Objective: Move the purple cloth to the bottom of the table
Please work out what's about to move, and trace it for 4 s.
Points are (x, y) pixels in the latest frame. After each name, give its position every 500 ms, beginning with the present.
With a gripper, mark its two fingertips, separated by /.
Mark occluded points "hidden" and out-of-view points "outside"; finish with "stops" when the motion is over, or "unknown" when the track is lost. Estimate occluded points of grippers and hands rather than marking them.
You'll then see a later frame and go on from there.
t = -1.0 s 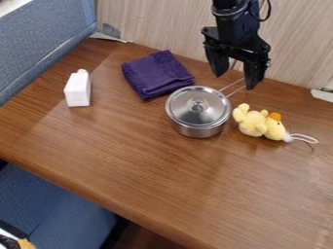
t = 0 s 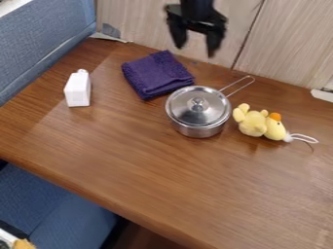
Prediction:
purple folded cloth: (158, 74) (158, 74) (158, 74) (157, 75) (149, 82) (133, 99) (115, 120) (99, 138) (97, 141)
black robot gripper: (180, 48)/(211, 57) (148, 46)/(178, 53) (147, 62)/(175, 72) (144, 69)/(172, 78) (138, 78)/(164, 87) (121, 94)/(148, 103) (101, 115)/(130, 123) (84, 133)/(115, 140) (82, 136)/(114, 143)

